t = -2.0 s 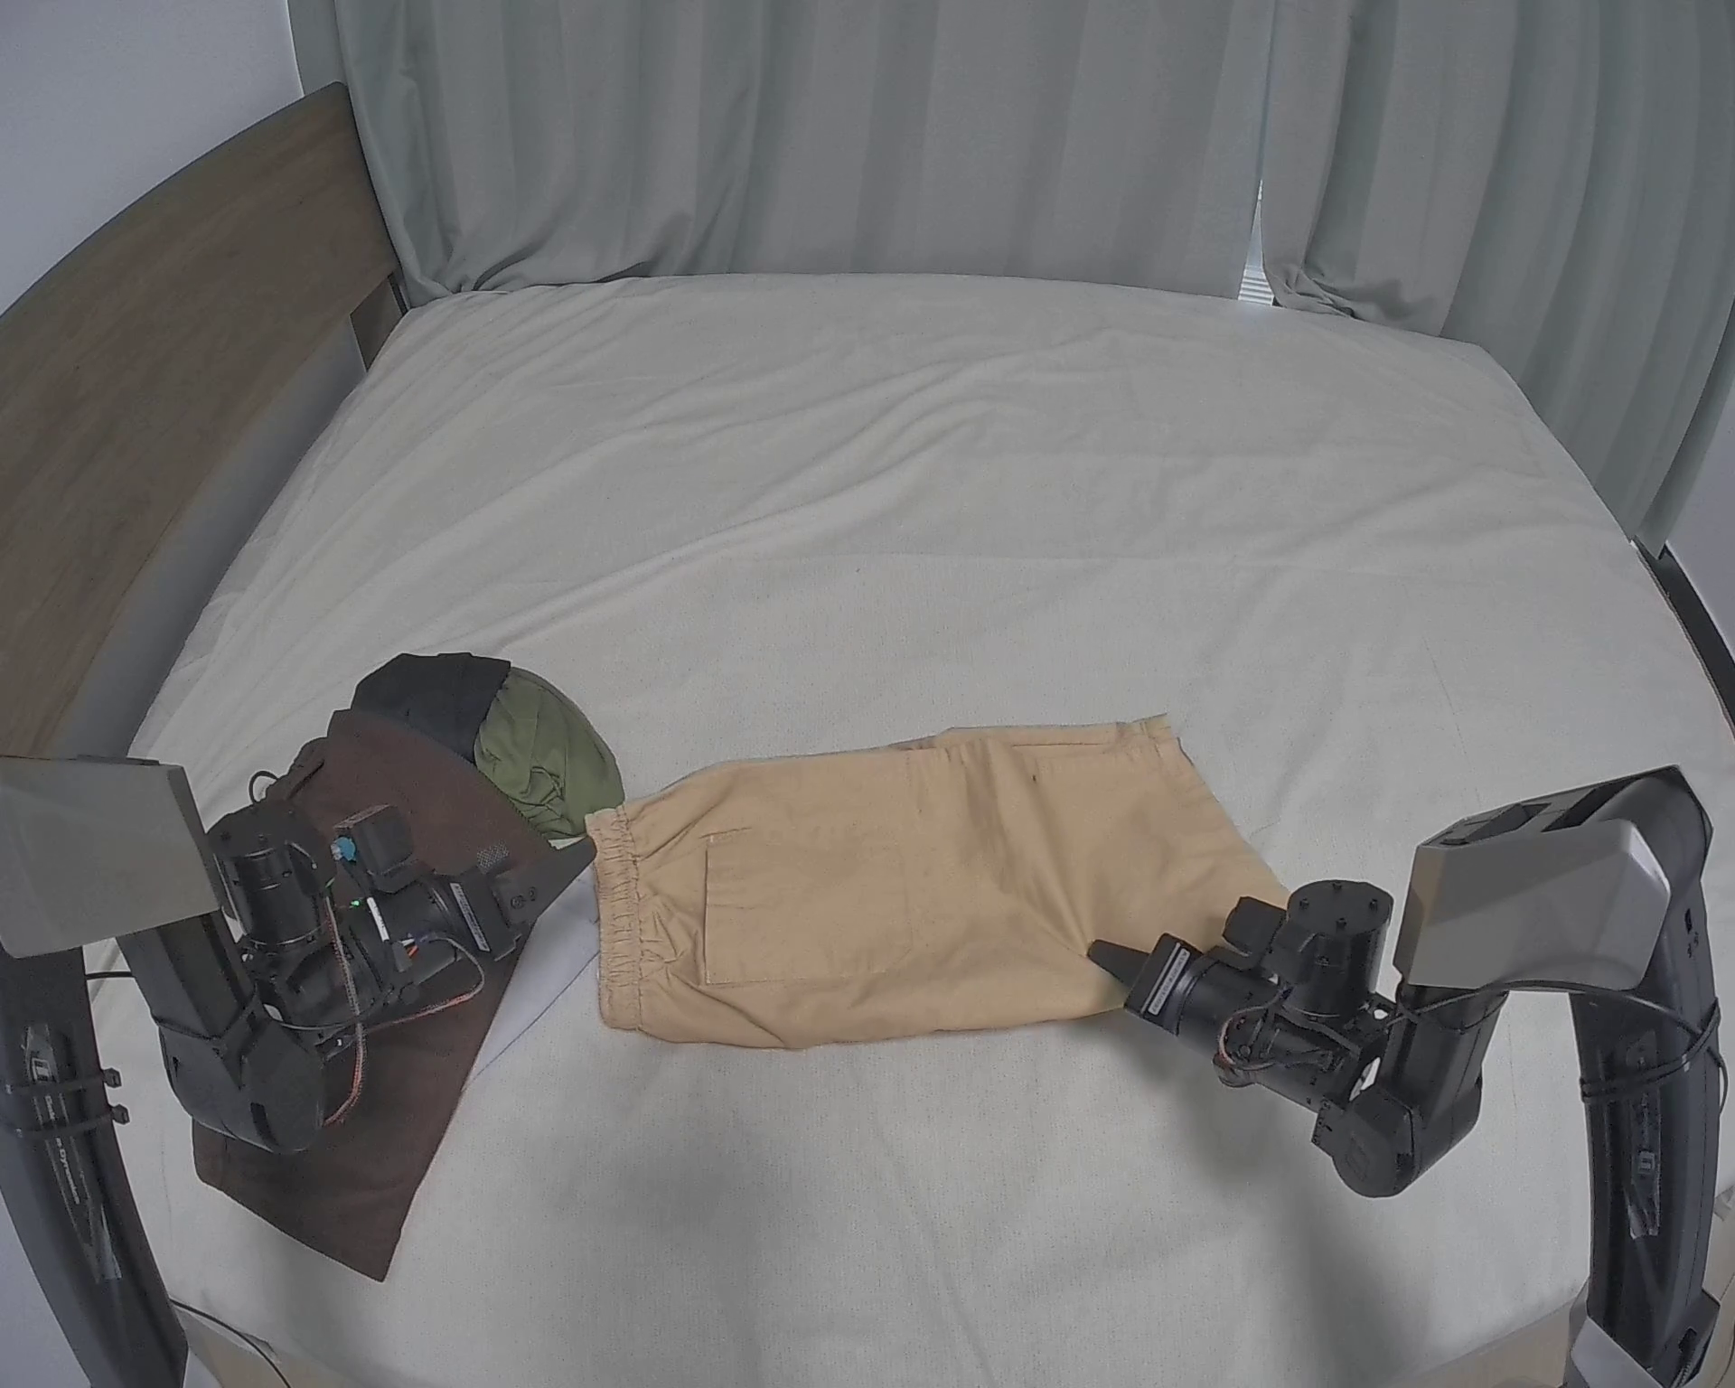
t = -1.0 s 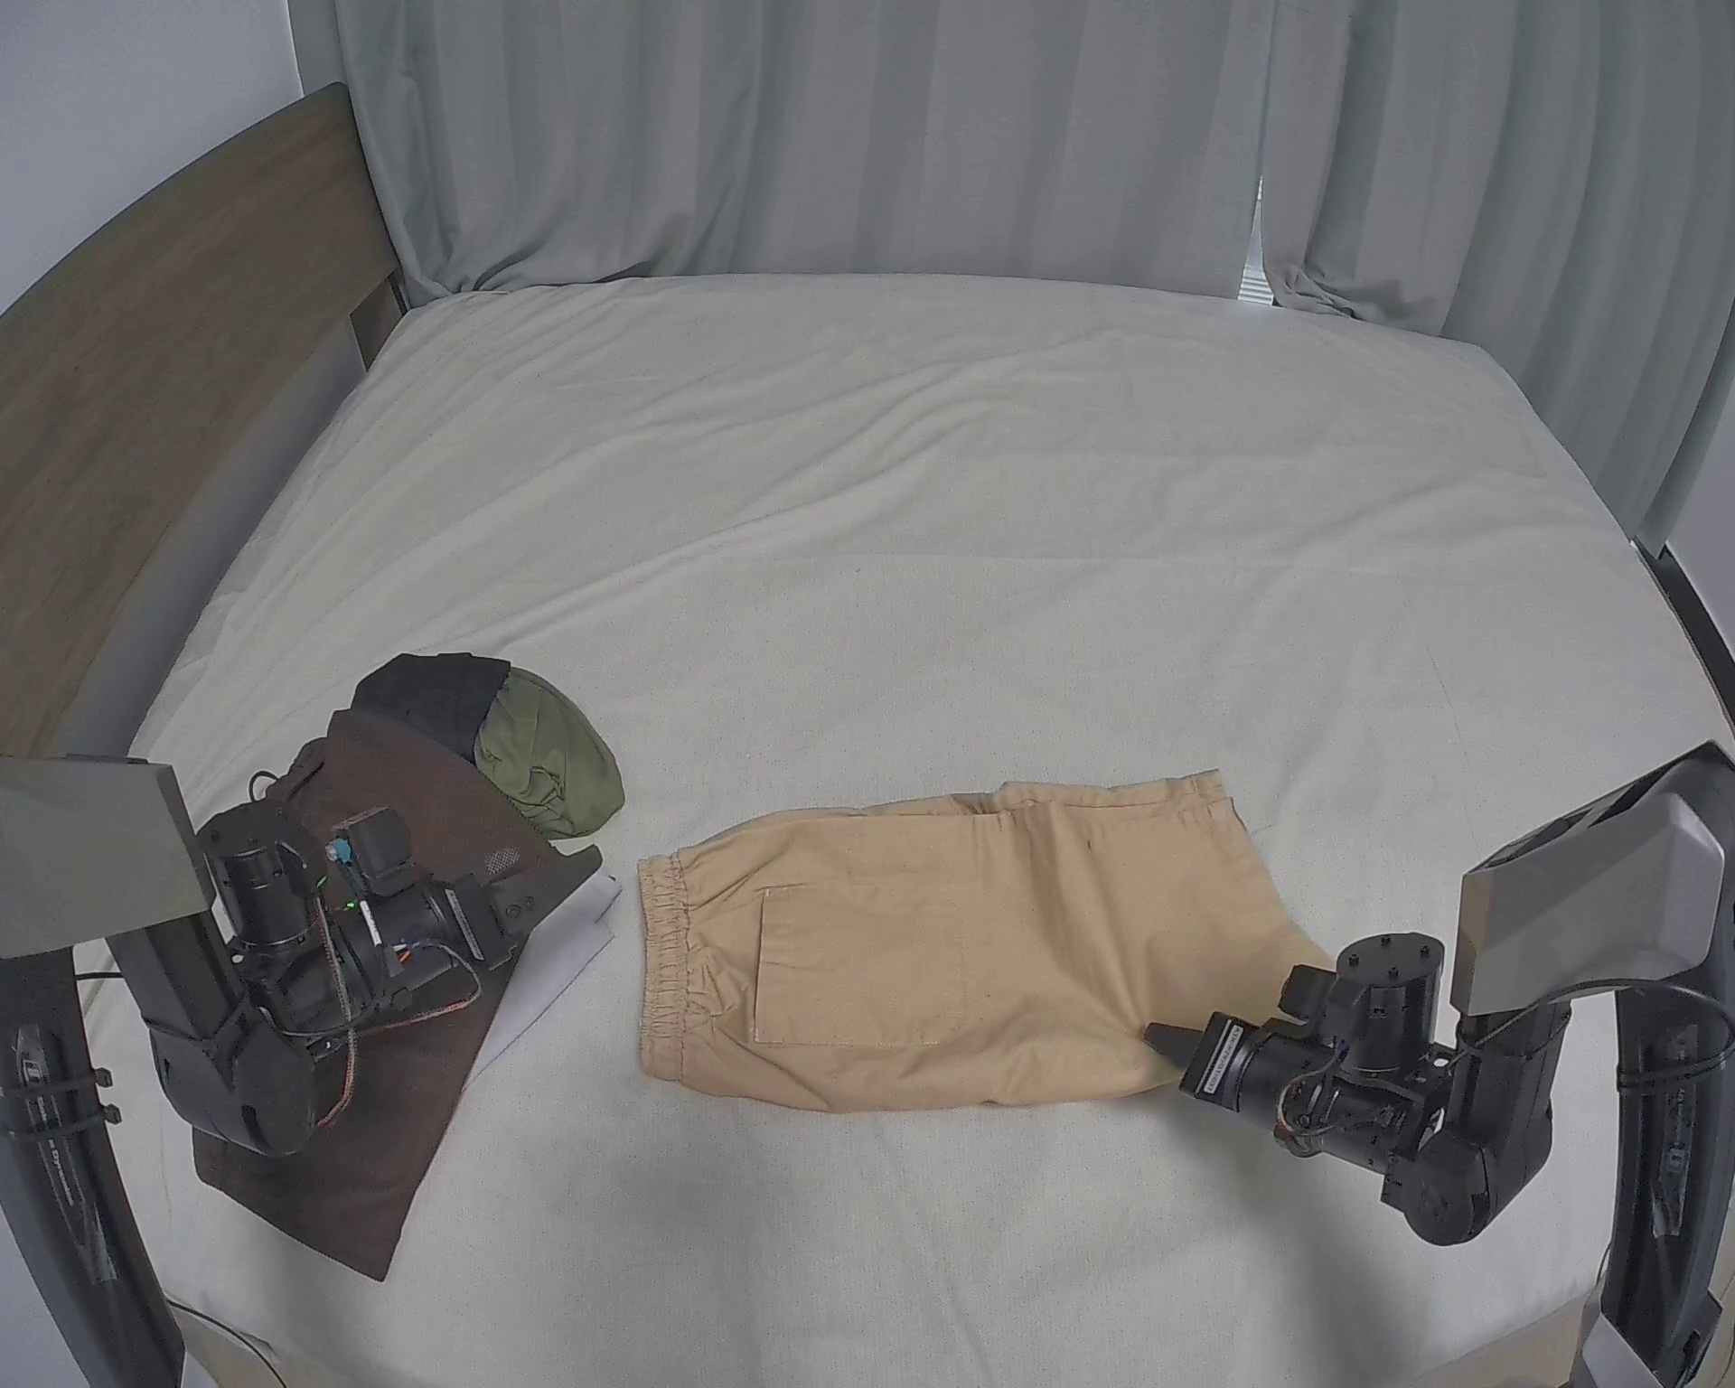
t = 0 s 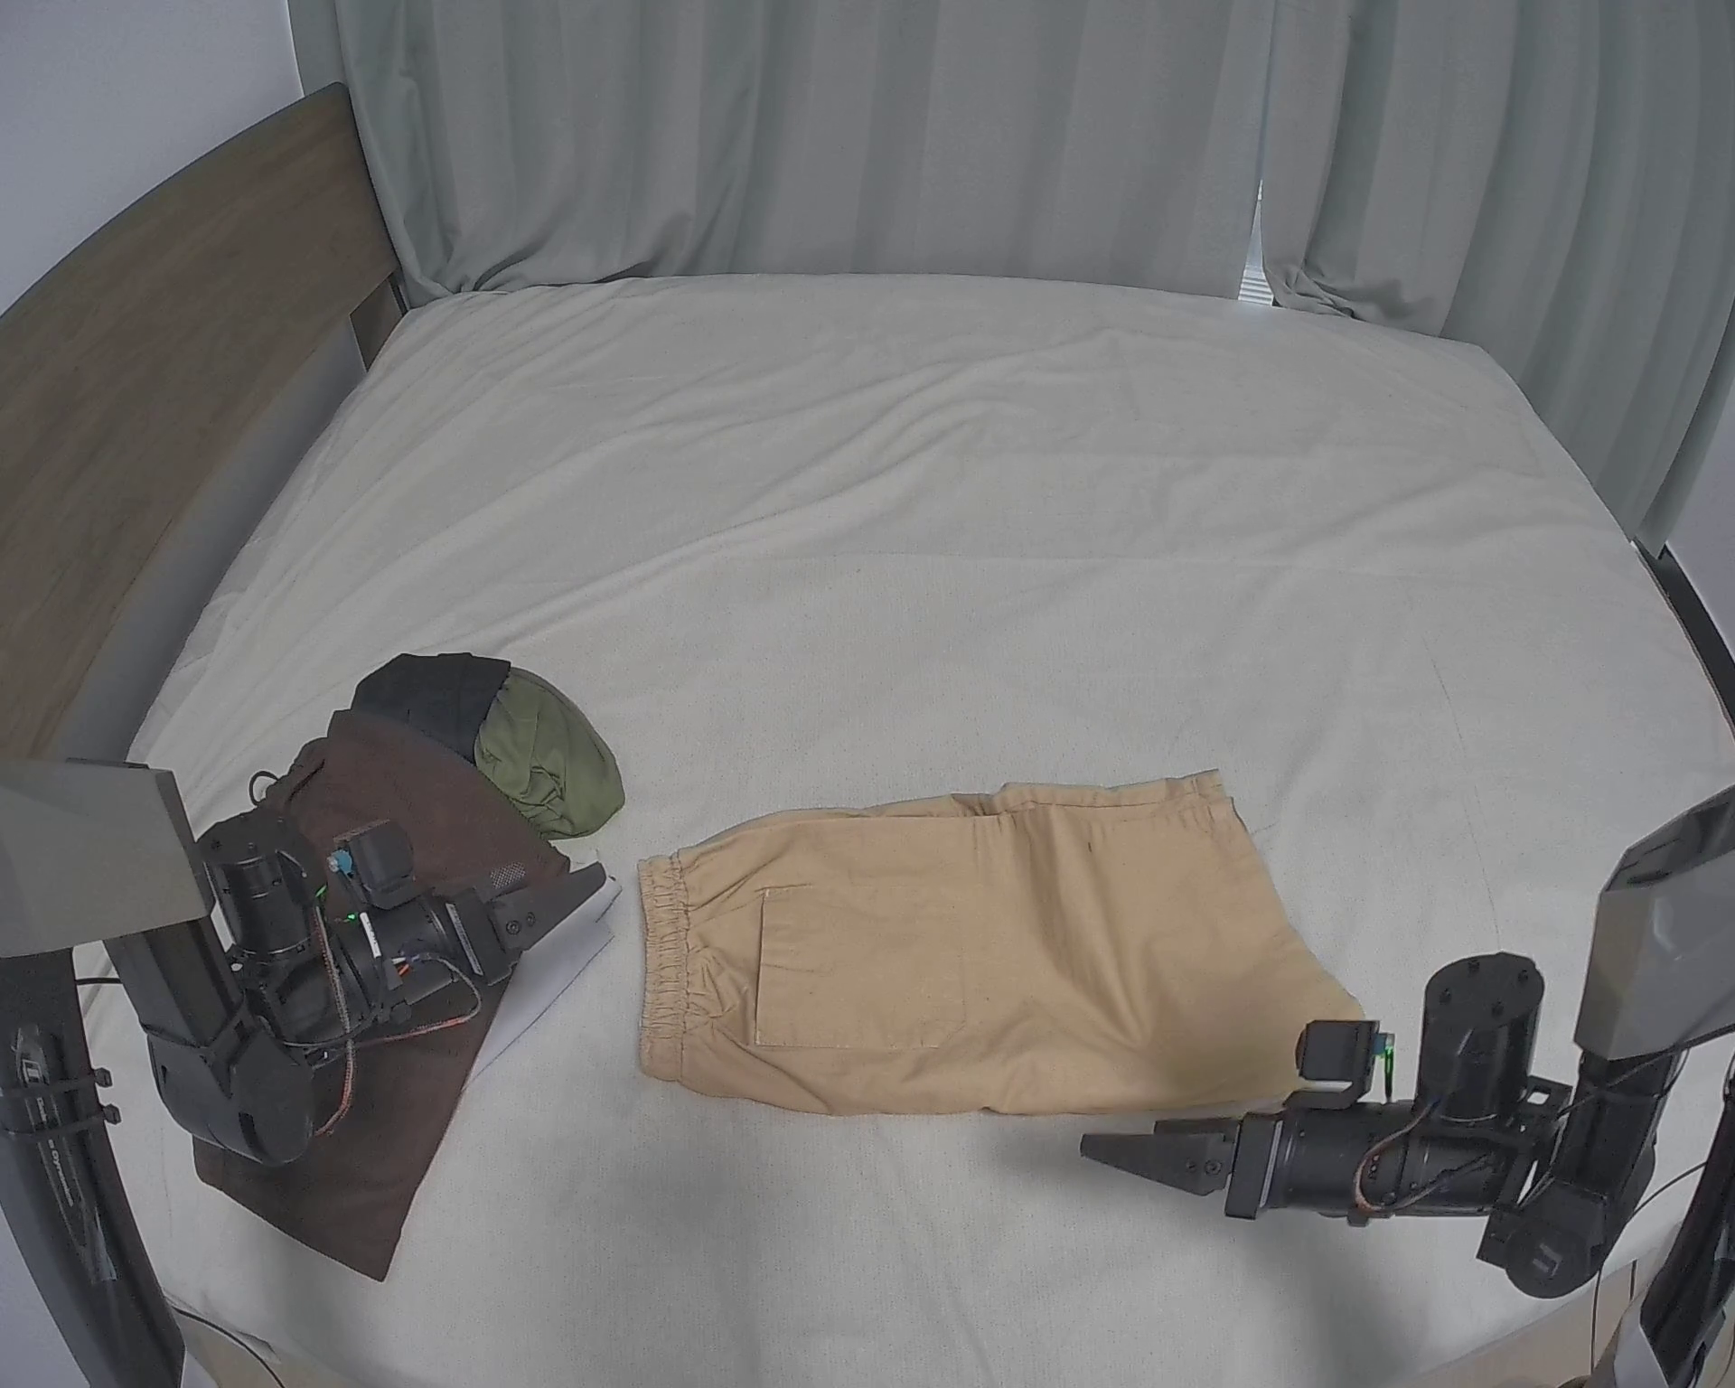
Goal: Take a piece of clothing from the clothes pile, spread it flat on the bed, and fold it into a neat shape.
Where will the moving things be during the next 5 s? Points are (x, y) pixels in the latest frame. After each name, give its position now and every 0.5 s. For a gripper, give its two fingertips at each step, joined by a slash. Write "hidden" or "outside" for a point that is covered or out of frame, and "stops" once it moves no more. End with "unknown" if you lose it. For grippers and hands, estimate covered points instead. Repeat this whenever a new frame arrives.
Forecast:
khaki shorts: (981, 954) (981, 954) (981, 954) (981, 954) (981, 954) (981, 954) (981, 954) (981, 954) (974, 952) (951, 956) (906, 969)
robot's left gripper: (521, 864)/(597, 871) (533, 881)/(606, 890) (566, 940)/(637, 945) (590, 981)/(661, 983) (641, 1034)/(714, 1040) (684, 1036)/(753, 1020) (697, 1010)/(764, 984) (718, 994)/(729, 990) (693, 988)/(706, 982) (662, 979)/(675, 974) (610, 976)/(624, 973)
robot's right gripper: (1088, 1139)/(1161, 1124) (1147, 1001)/(1196, 976) (1172, 982)/(1221, 957) (1184, 968)/(1233, 946) (1185, 966)/(1234, 945) (1182, 971)/(1232, 948) (1181, 973)/(1231, 951) (1176, 983)/(1229, 955) (1174, 990)/(1227, 963) (1169, 1001)/(1225, 970) (1162, 1018)/(1220, 985)

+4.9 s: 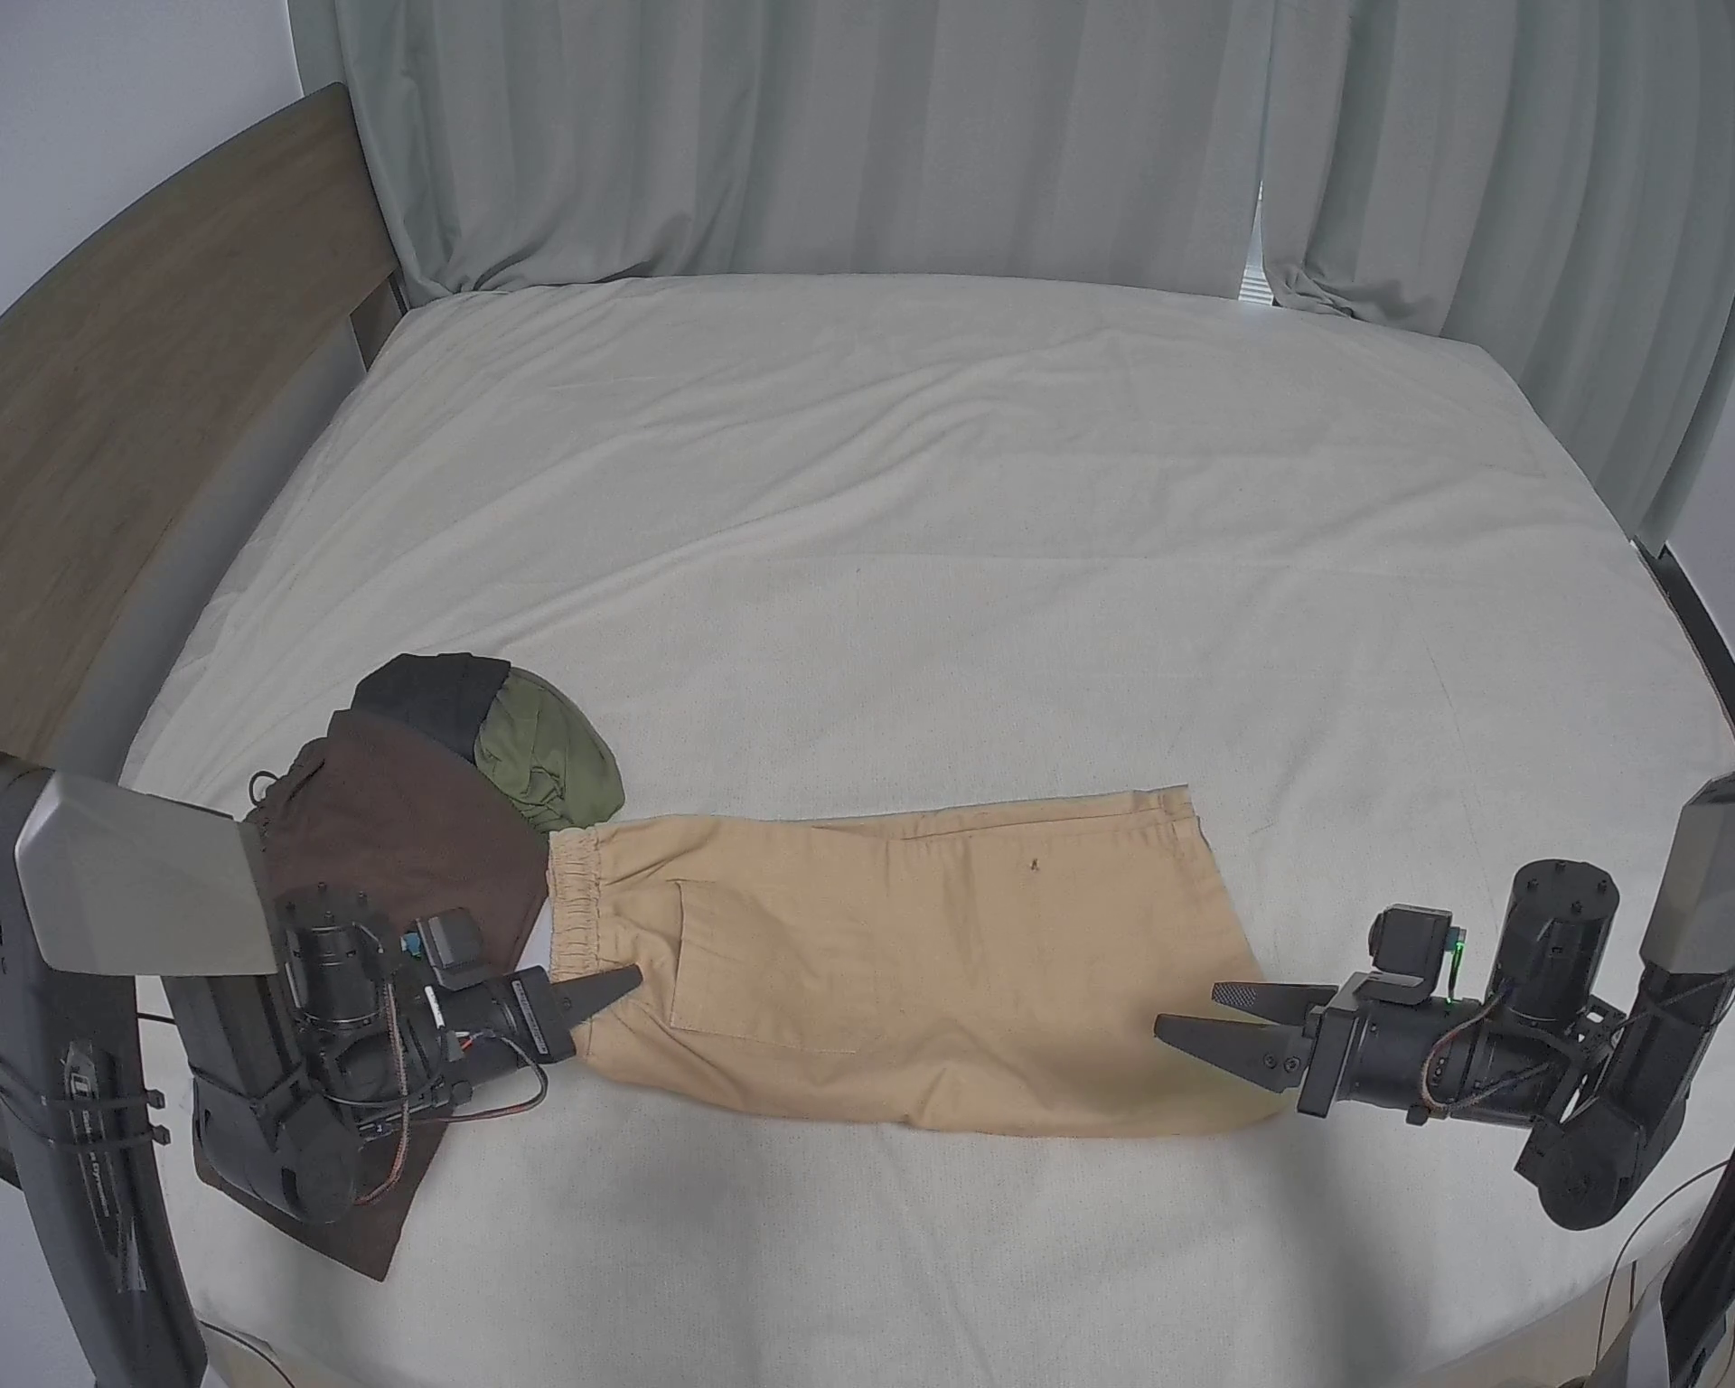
khaki shorts: (916, 965) (865, 984) (828, 992) (823, 995) (857, 988) (894, 983) (920, 983) (944, 986) (962, 989) (972, 998) (979, 1003)
robot's left gripper: (620, 974)/(634, 971) (555, 982)/(569, 982) (495, 977)/(509, 978) (520, 967)/(533, 969) (640, 940)/(656, 945) (741, 923)/(758, 929) (808, 943)/(826, 950) (868, 958)/(885, 965) (930, 960)/(946, 966) (987, 993)/(1004, 1000) (1003, 1002)/(1020, 1009)
robot's right gripper: (1163, 1016)/(1220, 983) (1154, 1028)/(1213, 994) (1149, 1037)/(1208, 1003) (1149, 1039)/(1208, 1005) (1150, 1035)/(1209, 1002) (1152, 1032)/(1211, 998) (1156, 1026)/(1214, 992) (1160, 1015)/(1218, 984) (1178, 971)/(1235, 947) (1191, 934)/(1247, 917) (1190, 930)/(1245, 913)

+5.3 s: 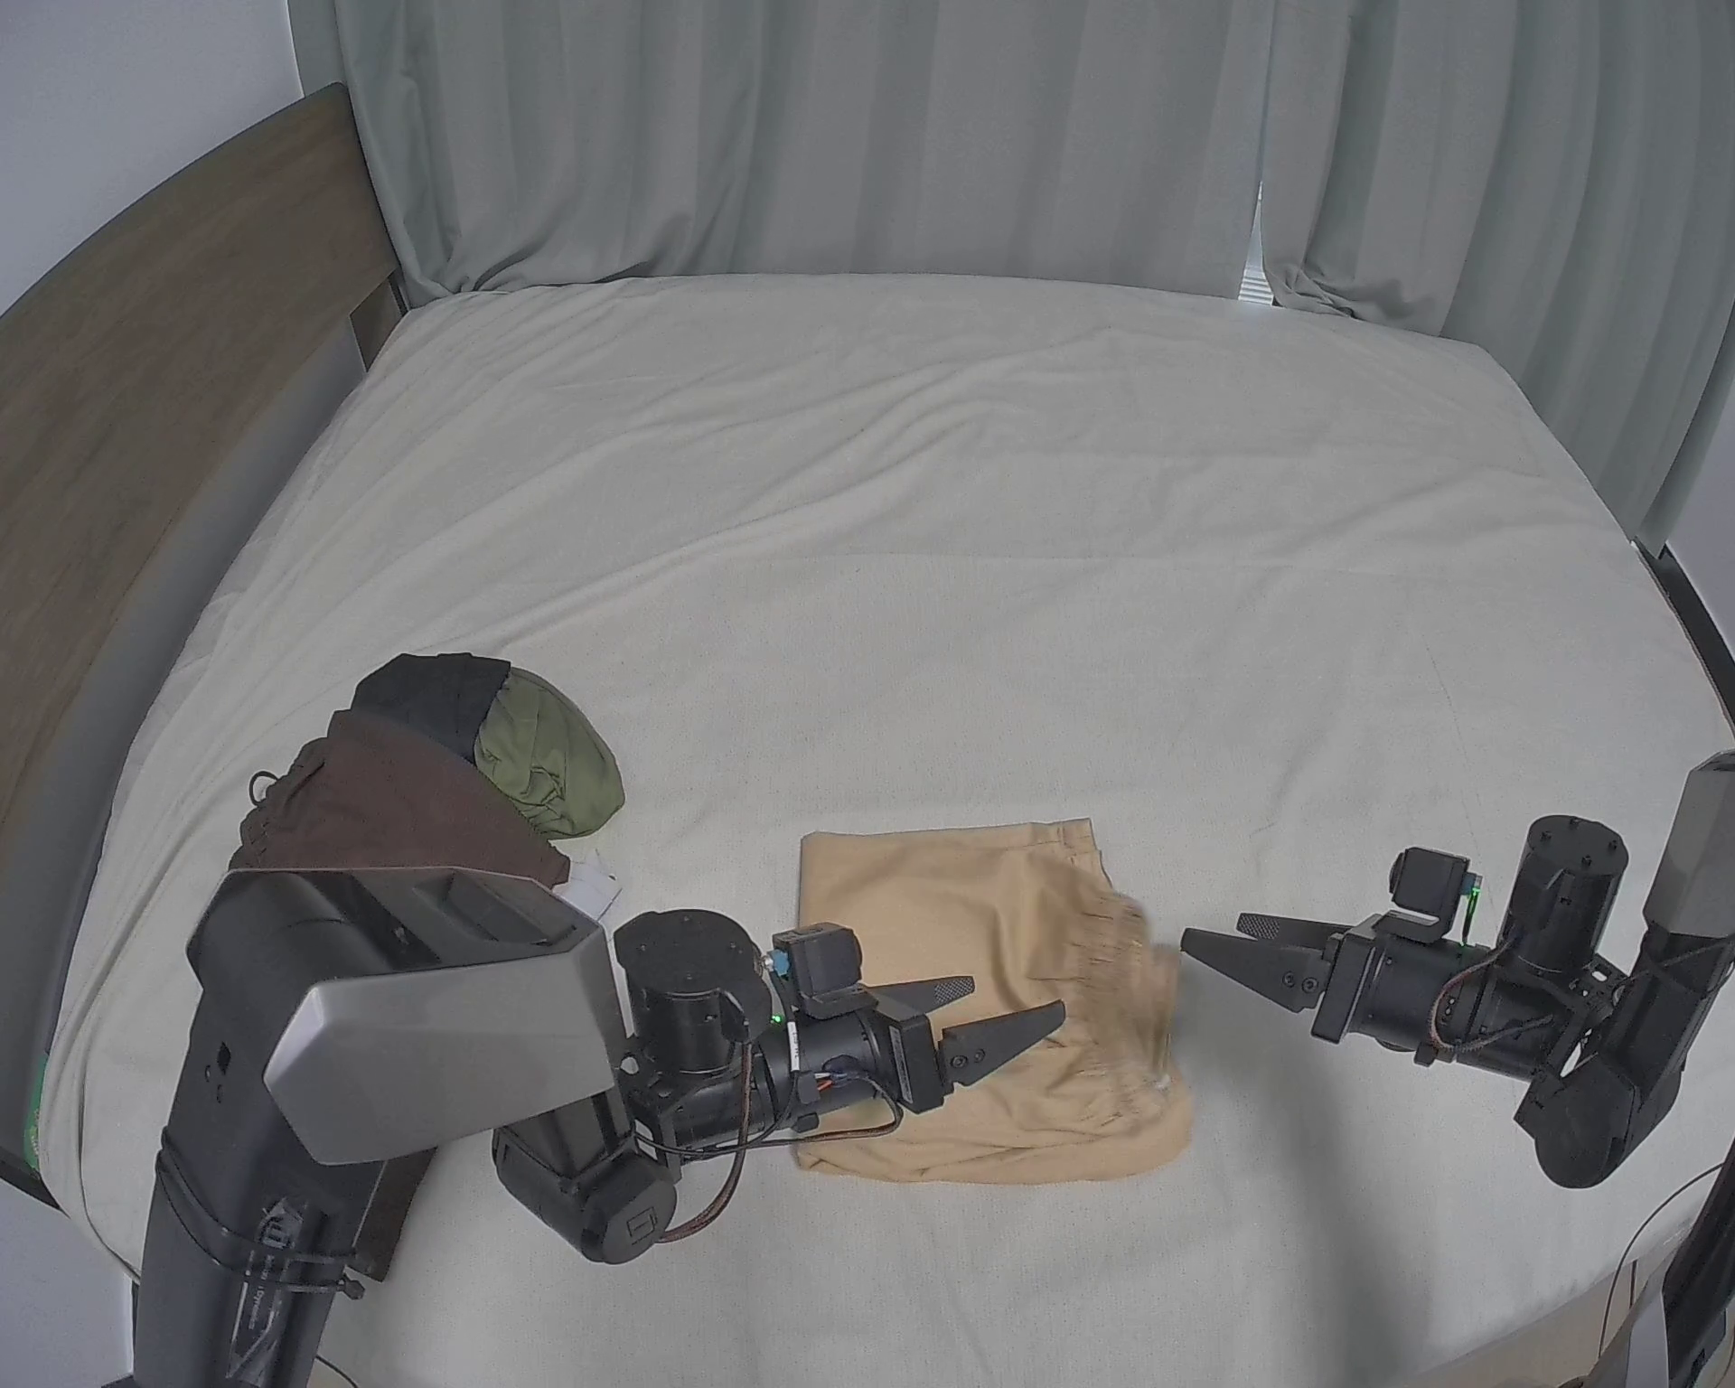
robot's left gripper: (970, 979)/(1055, 1008) (921, 951)/(1012, 983) (769, 871)/(855, 895) (573, 818)/(640, 859) (414, 799)/(475, 868) (385, 839)/(456, 924) (401, 861)/(474, 955) (412, 874)/(484, 967) stops
robot's right gripper: (1190, 931)/(1246, 914) (1188, 938)/(1244, 920) (1178, 957)/(1234, 935) (1153, 970)/(1215, 945) (1117, 995)/(1185, 964) (1113, 1008)/(1182, 977) (1108, 1047)/(1185, 1025) (1120, 1069)/(1198, 1056) (1104, 1088)/(1183, 1078) (1052, 1084)/(1126, 1101) (1027, 1064)/(1102, 1083)

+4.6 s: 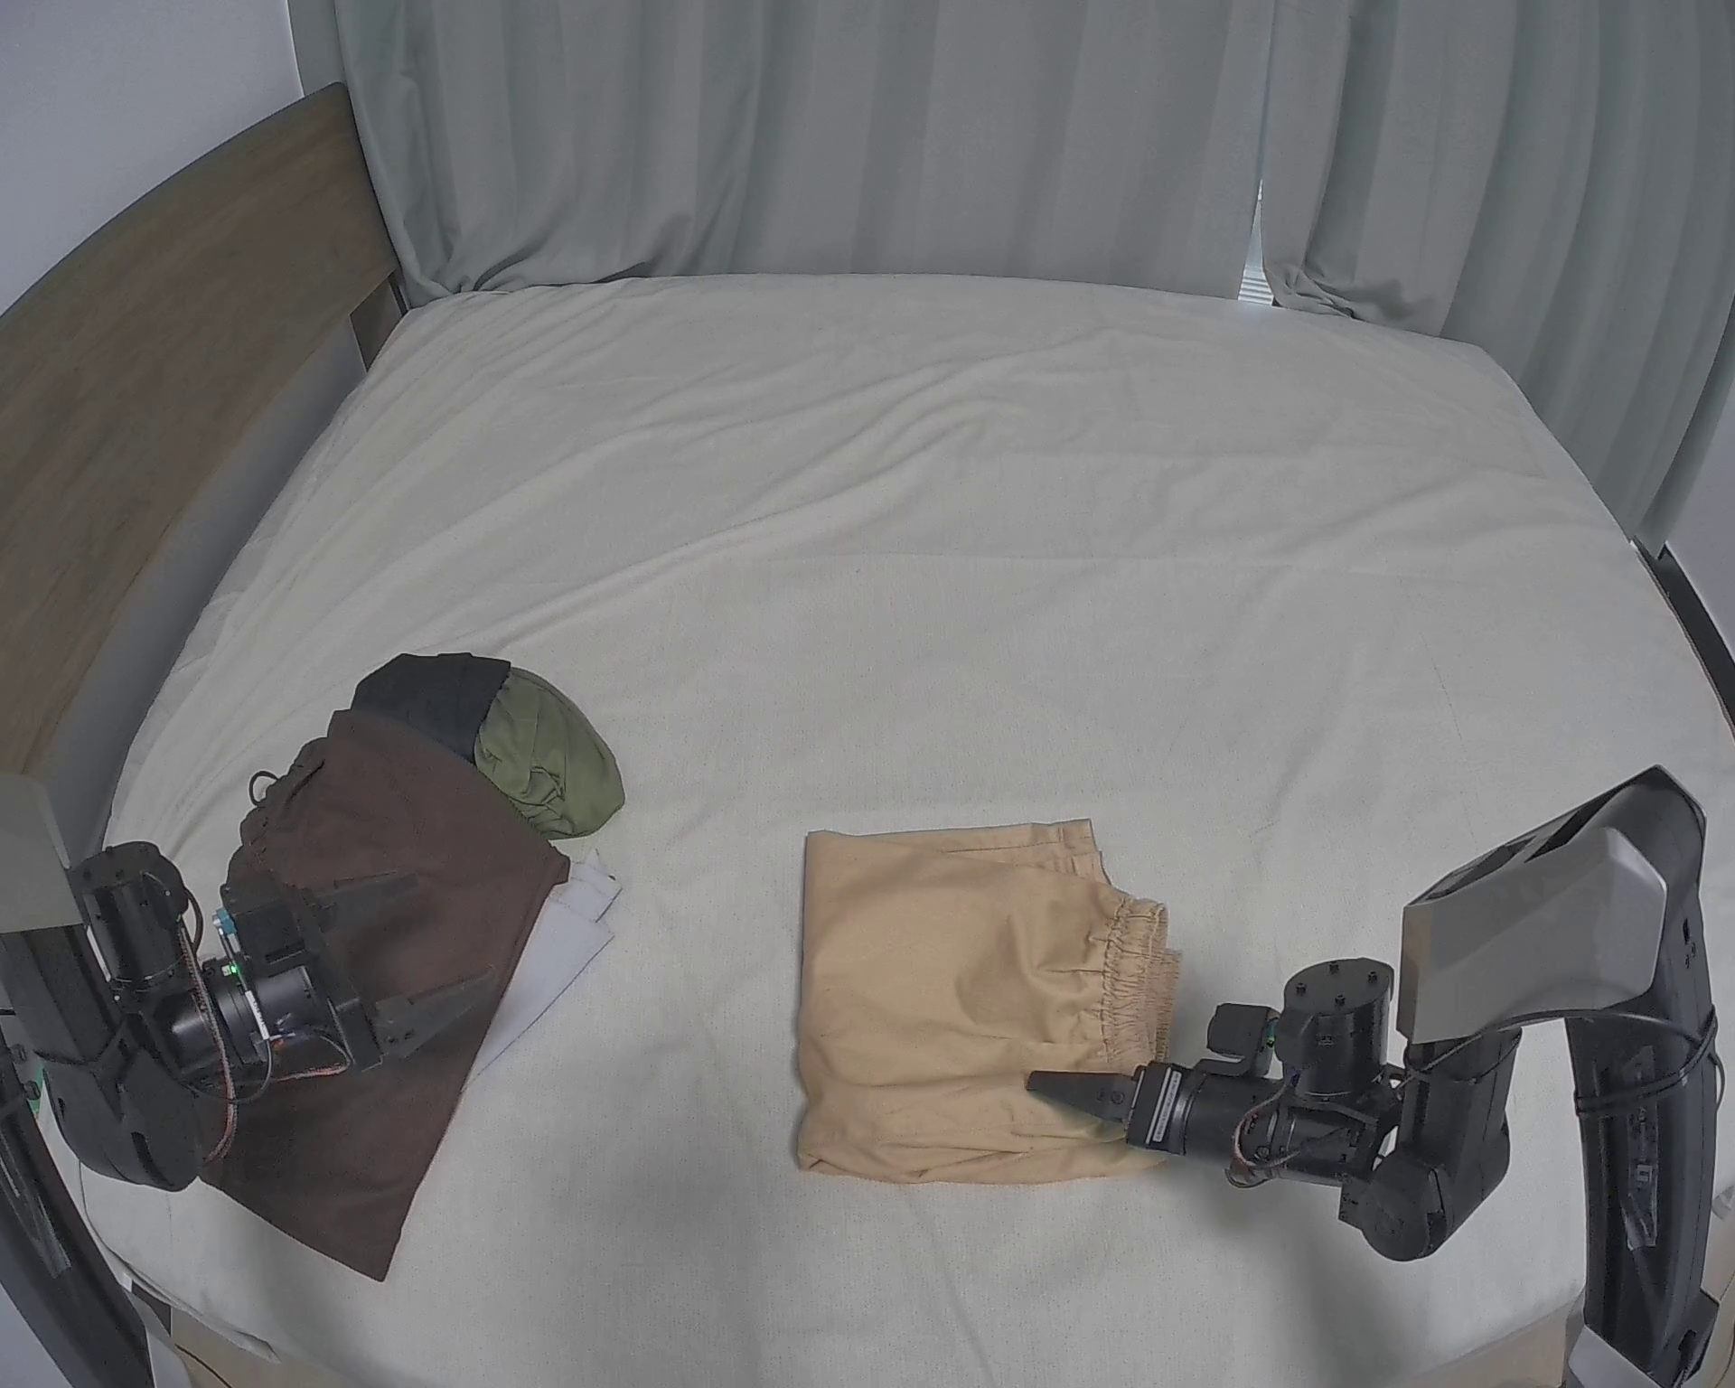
khaki shorts: (984, 1006) (981, 1003) (979, 1000) (979, 1000) (977, 999) (971, 995) (964, 988) (949, 892) (936, 773) (936, 697) (937, 655)
robot's left gripper: (412, 877)/(484, 970) (419, 882)/(491, 976) (418, 879)/(490, 973) (417, 880)/(489, 974) (421, 886)/(493, 980) (420, 882)/(492, 977) (423, 882)/(495, 979) (431, 888)/(503, 986) stops
robot's right gripper: (1037, 1074)/(1112, 1094) (1027, 1064)/(1102, 1083) (1060, 1079)/(1073, 1083) (1060, 1077)/(1073, 1080) (1061, 1075)/(1074, 1078) (1043, 1055)/(1057, 1058) (1027, 1010)/(1040, 1012) (1027, 841)/(1036, 843) (1008, 675)/(1015, 682) (1014, 586)/(1021, 596) (995, 572)/(1001, 583)

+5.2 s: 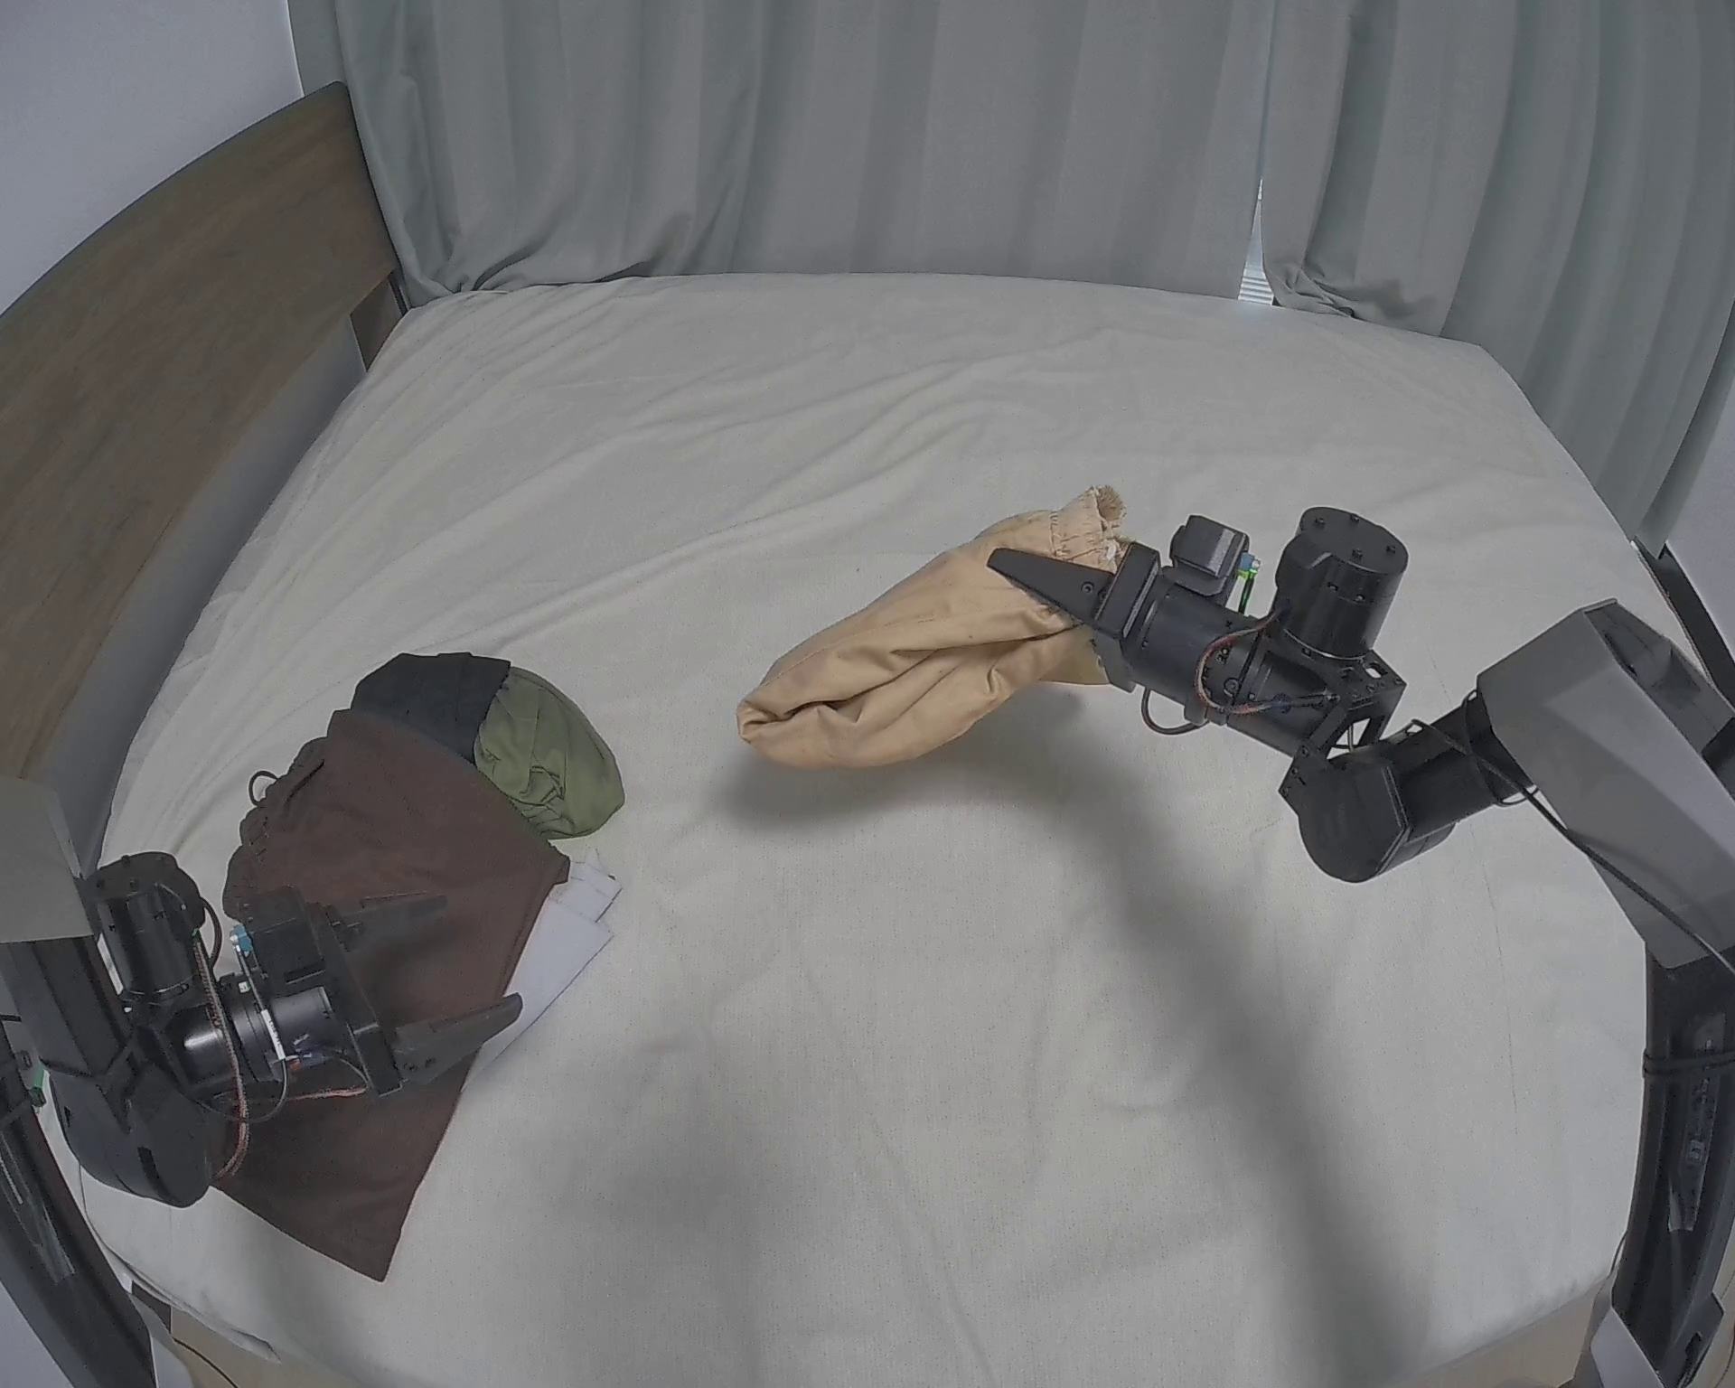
khaki shorts: (938, 640) (939, 687) (940, 734) (942, 763) (945, 766) stops
robot's left gripper: (442, 898)/(512, 999) (447, 900)/(516, 1002) (455, 907)/(524, 1010) (462, 914)/(530, 1018) (466, 915)/(534, 1020) (468, 911)/(536, 1017) (467, 911)/(535, 1017) (477, 920)/(544, 1026) (506, 933)/(572, 1054) (517, 958)/(579, 1139) (465, 1017)/(520, 1271)
robot's right gripper: (999, 553)/(1005, 564) (993, 519)/(999, 530) (995, 709)/(1002, 717) (995, 809)/(1007, 820) (993, 857)/(1038, 895) (978, 723)/(1019, 768) (991, 663)/(1030, 708) (1004, 736)/(1052, 773) (1066, 603)/(1134, 631) (1348, 822)/(1435, 740) (1616, 952)/(1698, 832)

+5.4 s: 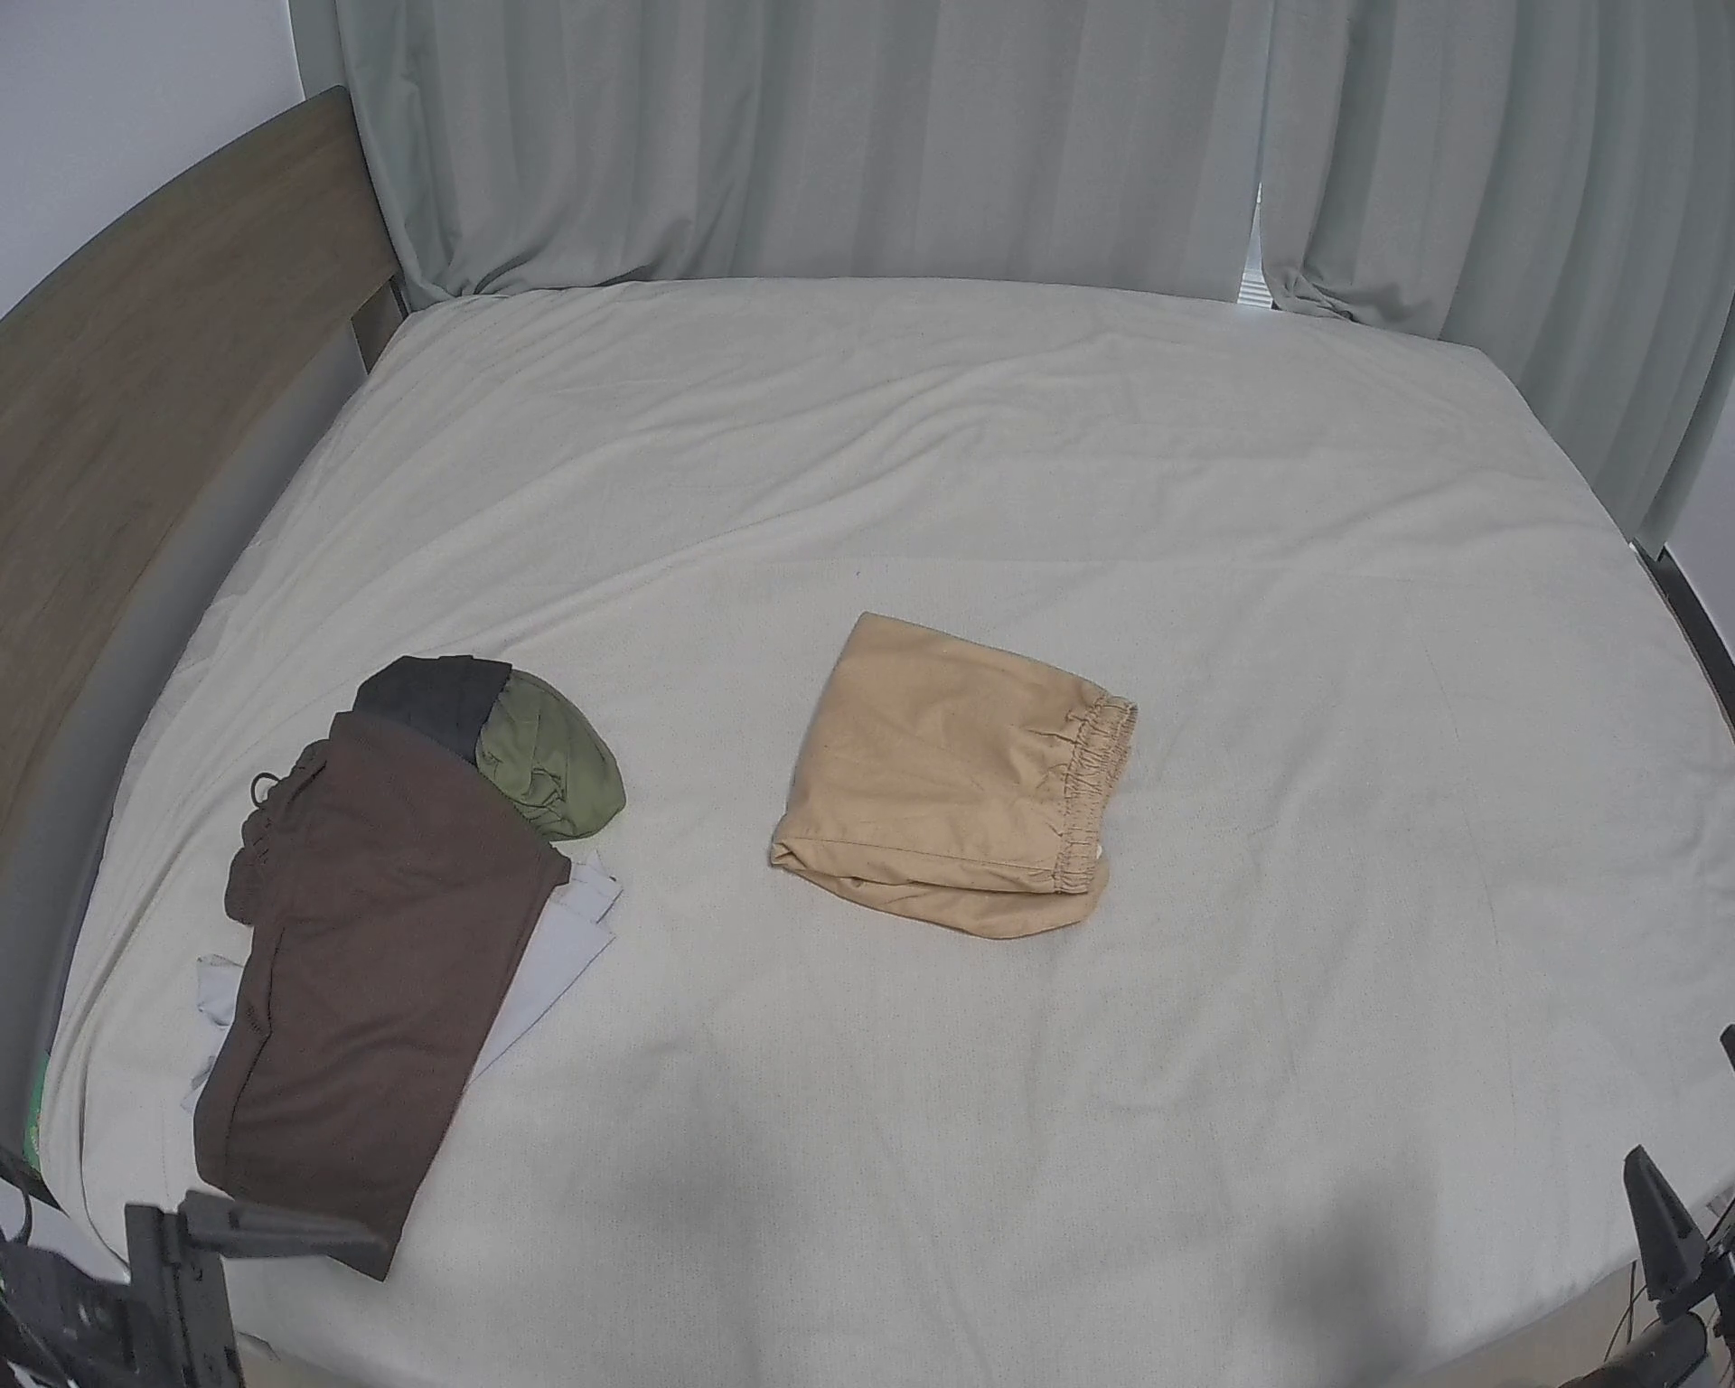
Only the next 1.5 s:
robot's left gripper: (374, 1230)/outside (174, 1168)/(326, 1354) (31, 1134)/(152, 1189) (79, 1160)/(204, 1235)
robot's right gripper: (1642, 1138)/(1731, 1022) (1651, 1143)/outside (1638, 1156)/(1726, 1096) (1640, 1154)/(1728, 1094)

